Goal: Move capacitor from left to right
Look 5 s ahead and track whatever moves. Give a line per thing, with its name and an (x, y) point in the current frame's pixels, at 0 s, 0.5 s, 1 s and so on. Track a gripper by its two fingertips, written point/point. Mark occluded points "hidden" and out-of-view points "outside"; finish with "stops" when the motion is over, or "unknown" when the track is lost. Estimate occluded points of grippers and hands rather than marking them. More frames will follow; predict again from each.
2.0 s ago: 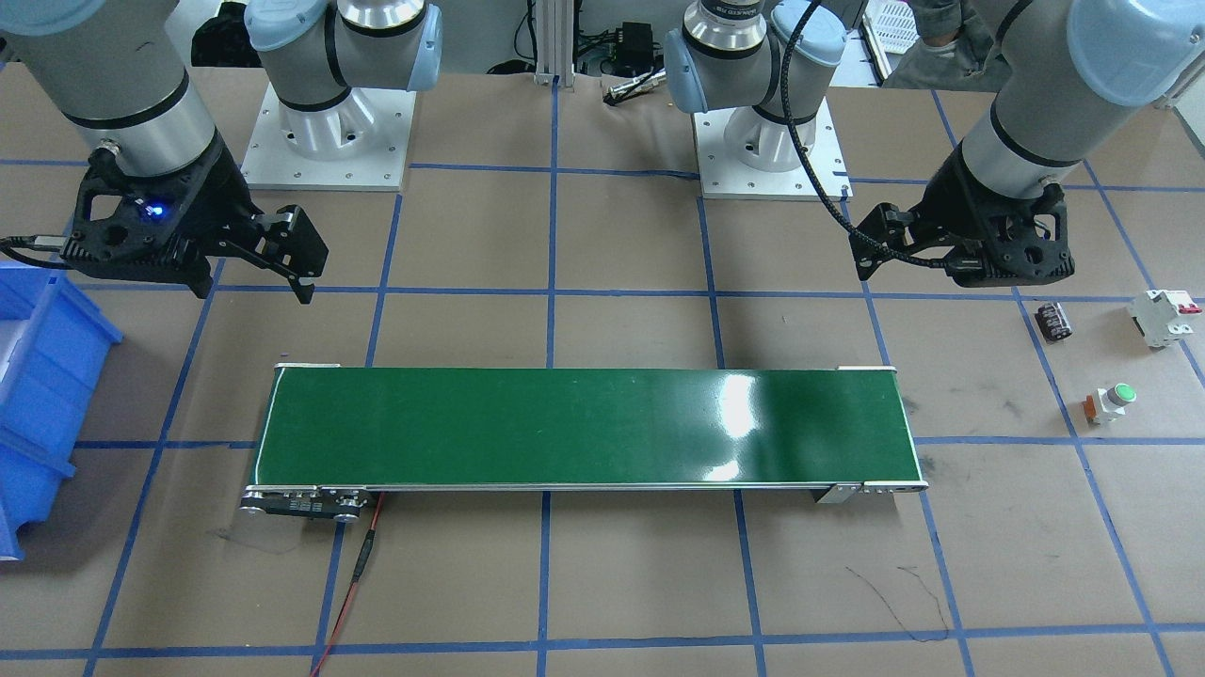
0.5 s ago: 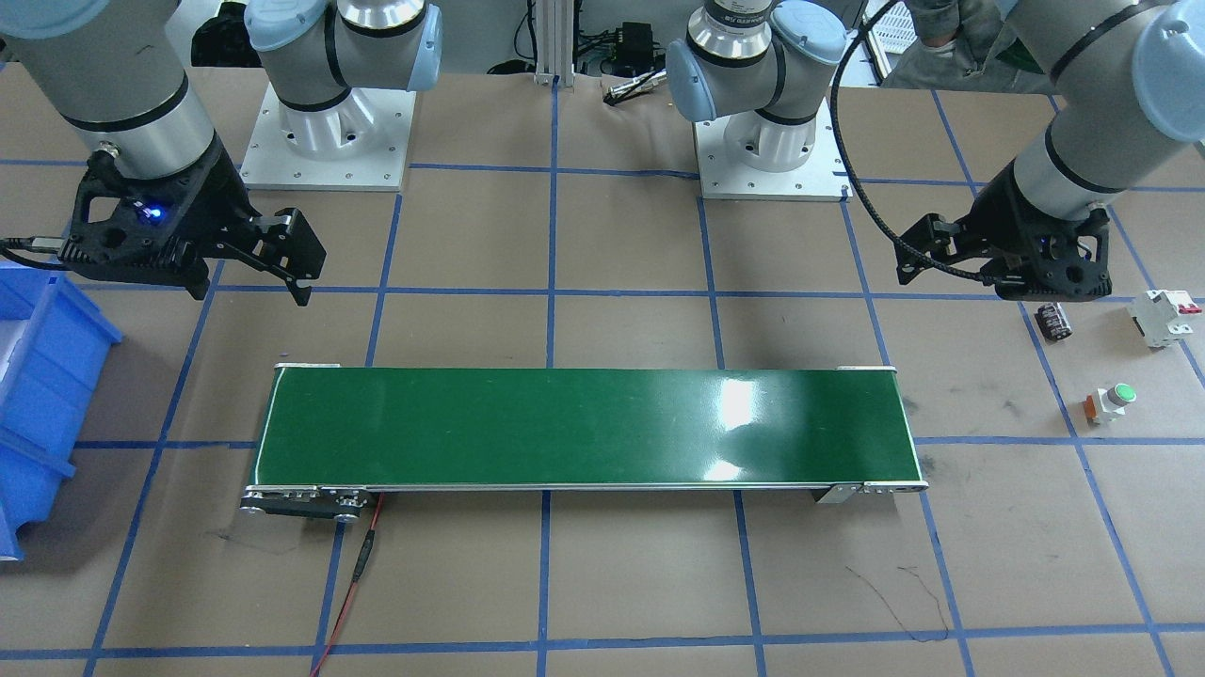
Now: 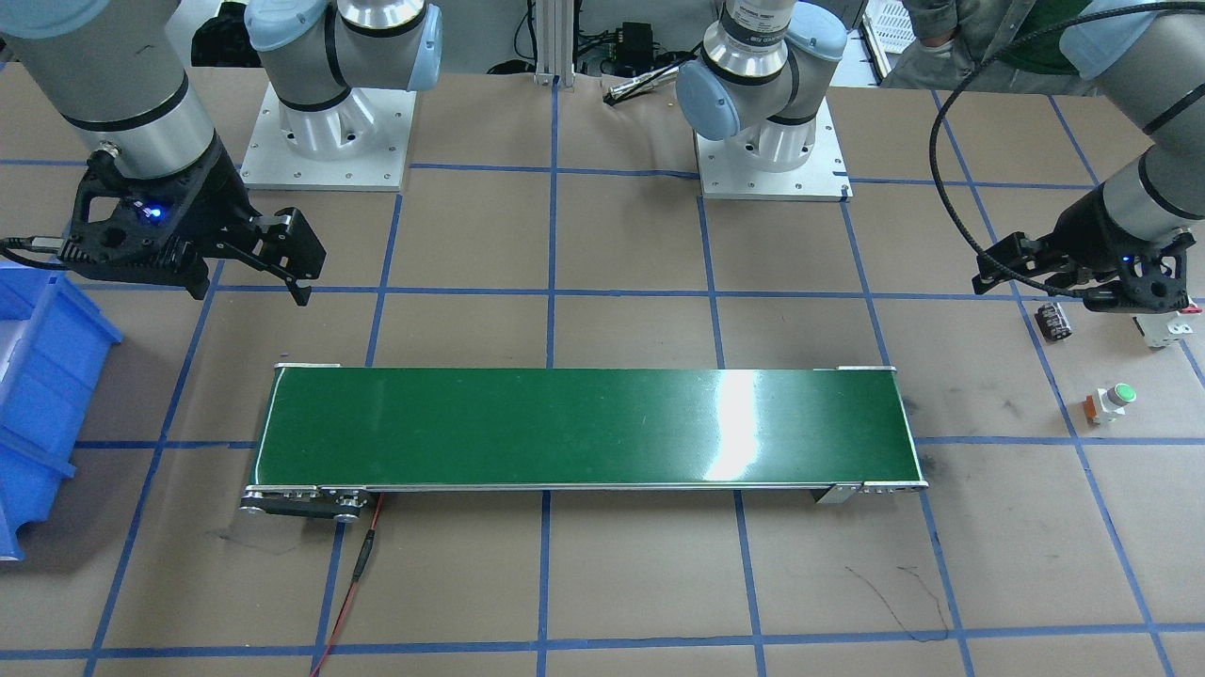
robot's left gripper: (1032, 297)/(967, 295) (1081, 292)/(1023, 300) (1092, 285)/(1040, 304) (1093, 280)/(1047, 304) (1102, 299)/(1056, 317) (1098, 307)/(1047, 309) (1061, 314)/(1016, 314) (1072, 295)/(1026, 297) (1099, 307)/(1049, 313) (1085, 325)/(1037, 332) (1053, 326)/(1008, 332)
robot's right gripper: (302, 299)/(209, 292) (302, 299)/(209, 292) (302, 299)/(208, 293) (303, 300)/(209, 294) (303, 311)/(210, 304) (300, 319)/(206, 312) (294, 315)/(199, 307) (287, 309)/(192, 300) (276, 308)/(179, 298) (269, 304)/(171, 292) (267, 303)/(168, 293)

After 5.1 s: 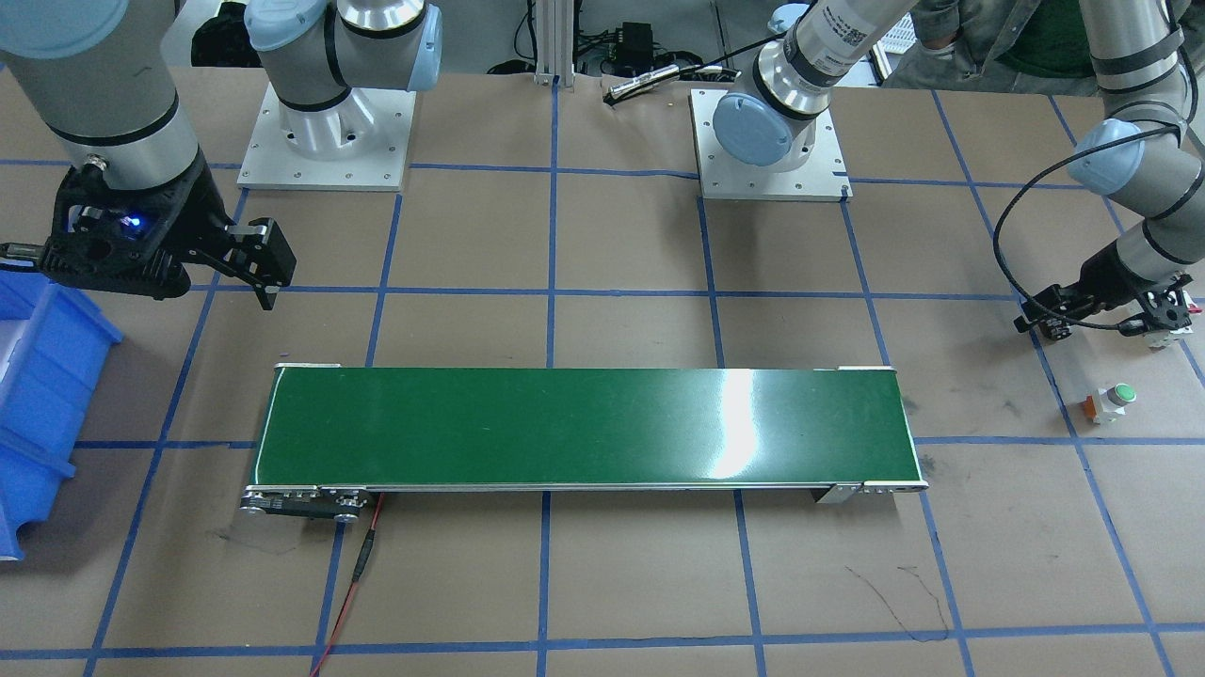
small black capacitor: (1054, 322) (1054, 322) (1054, 322) (1054, 321) (1053, 320) (1066, 304) (1036, 312) (995, 325) (955, 339) (911, 368) (867, 401)
robot's left gripper: (1053, 326)/(1008, 332) (1059, 326)/(1012, 331) (1059, 330)/(1019, 333) (1055, 332)/(1020, 336) (1049, 332)/(1028, 334) (1060, 318)/(1041, 321) (1058, 300)/(1037, 301) (1030, 320)/(1006, 323) (958, 350)/(935, 355) (891, 378)/(867, 382) (866, 410)/(843, 414)

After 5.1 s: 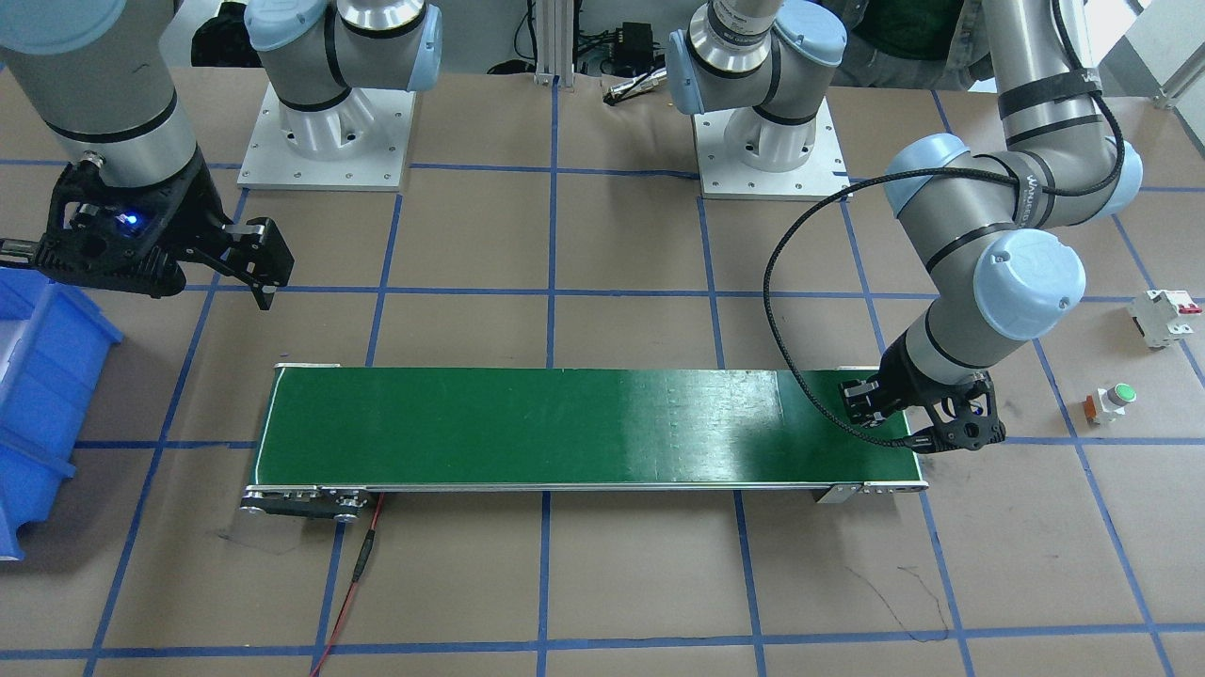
small black capacitor: (862, 404) (866, 420) (861, 431) (833, 433) (806, 434) (778, 434) (750, 434) (722, 434) (690, 434) (659, 434) (628, 434)
robot's left gripper: (866, 414)/(843, 418) (873, 438)/(849, 442) (875, 440)/(847, 445) (916, 435)/(847, 446) (1016, 439)/(934, 455) (1004, 380)/(920, 397) (949, 369)/(859, 380) (906, 360)/(815, 371) (864, 343)/(773, 356) (846, 326)/(754, 326) (831, 306)/(746, 307)
robot's right gripper: (264, 303)/(166, 291) (264, 303)/(166, 291) (264, 302)/(166, 291) (265, 302)/(166, 291) (265, 302)/(165, 294) (263, 303)/(162, 301) (239, 317)/(146, 321) (273, 337)/(190, 346) (316, 363)/(243, 376) (332, 373)/(263, 384) (337, 376)/(271, 383)

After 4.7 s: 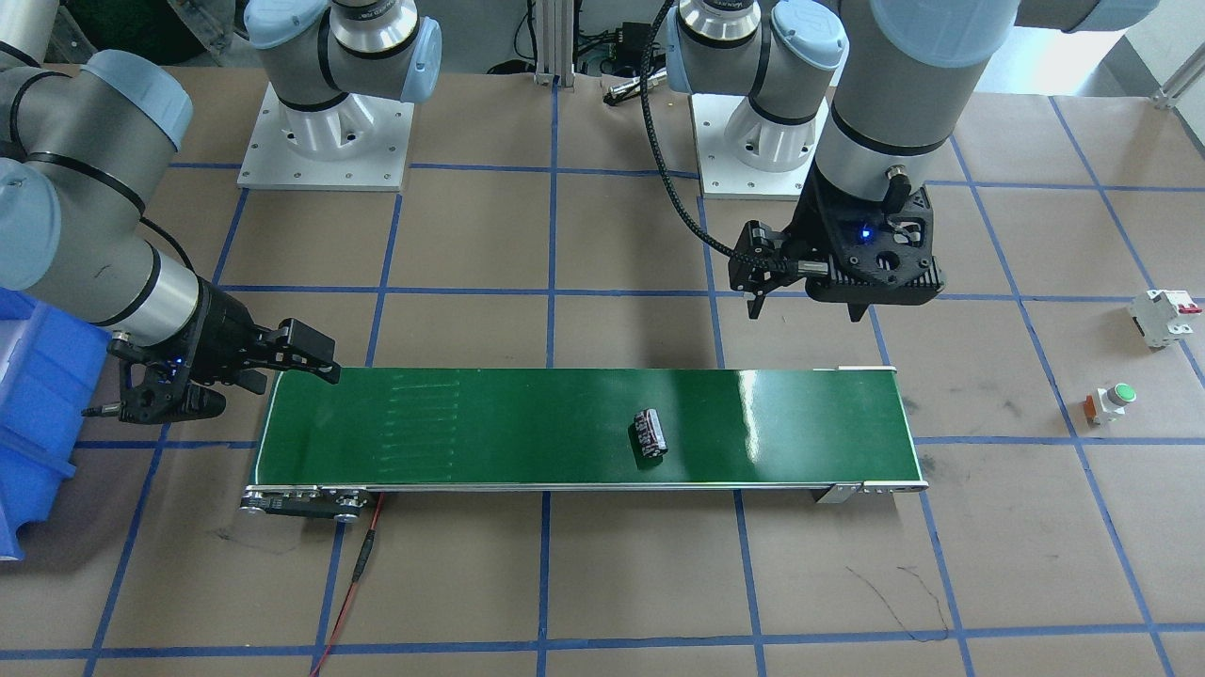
small black capacitor: (648, 434) (616, 434) (585, 434) (554, 434) (524, 434) (495, 434) (462, 434) (428, 434) (395, 434) (364, 434) (331, 436)
robot's left gripper: (837, 322)/(748, 319) (829, 300)/(747, 304) (855, 284)/(771, 296) (857, 288)/(775, 301) (856, 291)/(771, 298) (834, 291)/(750, 292) stops
robot's right gripper: (335, 375)/(268, 384) (340, 376)/(273, 383) (352, 374)/(287, 380) (365, 384)/(299, 392) (367, 388)/(301, 396) (374, 394)/(307, 405) (371, 405)/(302, 422) (376, 407)/(309, 423) (378, 408)/(311, 424) (379, 416)/(318, 430) (369, 419)/(318, 430)

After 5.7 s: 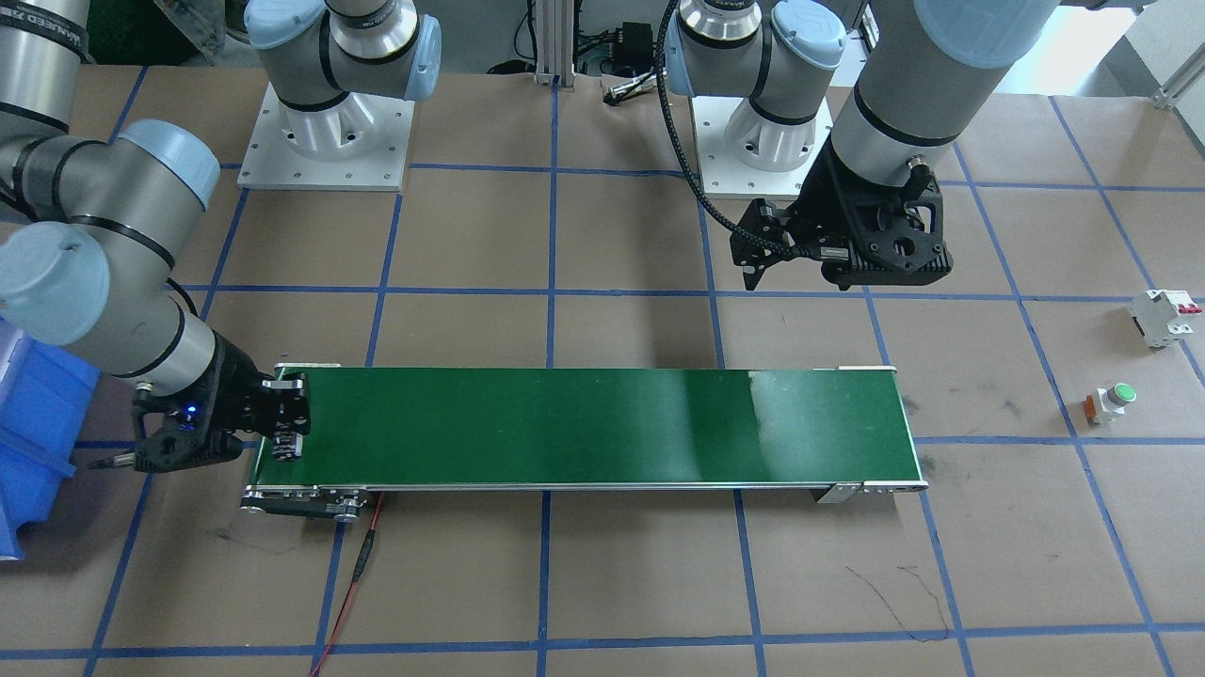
small black capacitor: (286, 438) (144, 399) (6, 361) hidden hidden hidden hidden hidden hidden hidden hidden
robot's right gripper: (307, 426)/(281, 430) (167, 401)/(134, 403) (15, 374)/outside outside outside (5, 394)/outside outside outside outside outside (162, 302)/(62, 291)

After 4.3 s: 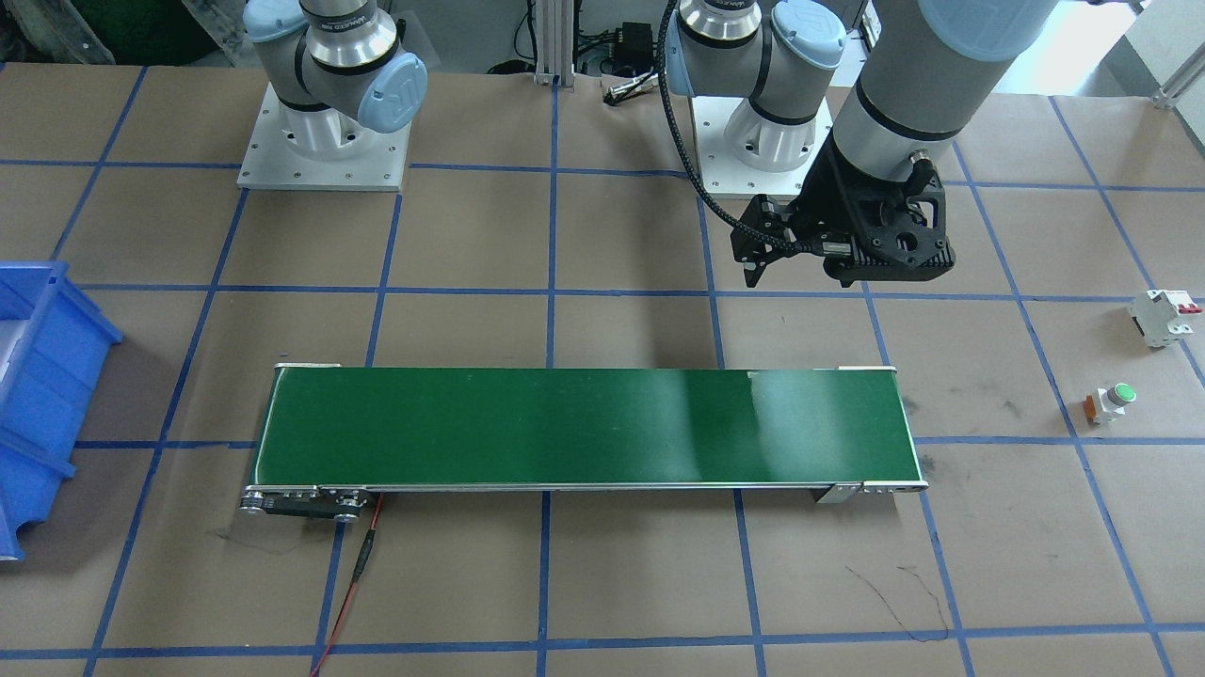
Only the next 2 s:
robot's right gripper: outside (89, 306)/outside (258, 296)/(160, 288) (315, 292)/(219, 286) (321, 290)/(226, 285)

